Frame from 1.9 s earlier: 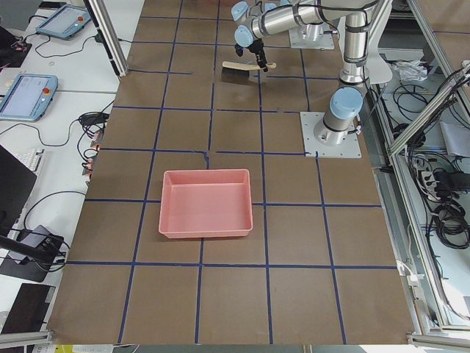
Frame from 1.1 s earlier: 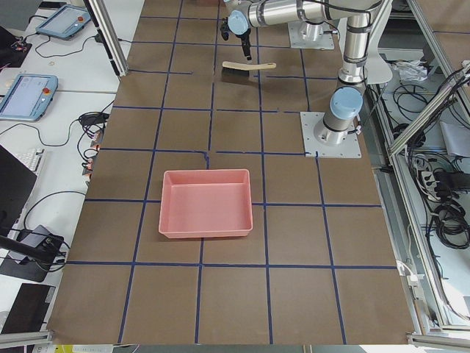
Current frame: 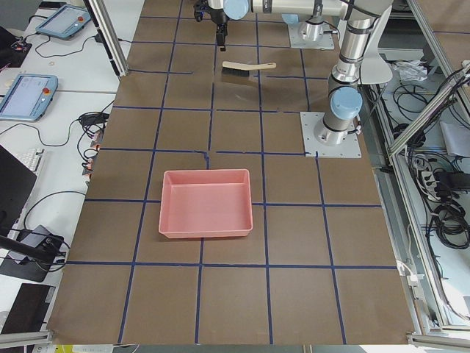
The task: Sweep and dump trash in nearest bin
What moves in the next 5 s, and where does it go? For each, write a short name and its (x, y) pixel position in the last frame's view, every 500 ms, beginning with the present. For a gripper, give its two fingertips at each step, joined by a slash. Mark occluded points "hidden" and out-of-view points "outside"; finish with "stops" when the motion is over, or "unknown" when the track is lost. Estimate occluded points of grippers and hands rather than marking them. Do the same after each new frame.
beige dustpan: hidden hidden hidden hidden hidden hidden hidden hidden (180, 15) (180, 35) (181, 55)
robot's right gripper: outside outside outside outside outside outside outside outside (208, 4)/outside (208, 29)/(206, 25) (207, 47)/(206, 43)

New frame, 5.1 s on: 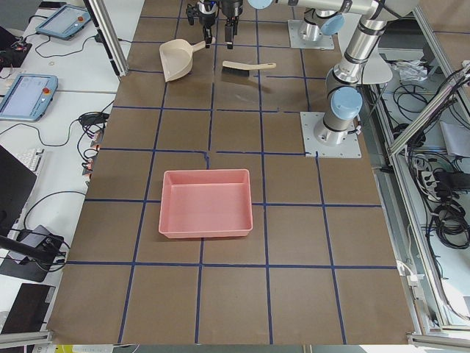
beige dustpan: (181, 57) (181, 62) (182, 65) (183, 67) stops
robot's right gripper: (208, 49)/(207, 45) (207, 55)/(206, 51) (208, 57)/(208, 53) (209, 57)/(208, 53) (204, 52)/(204, 43) (201, 29)/(201, 18) outside outside outside stops

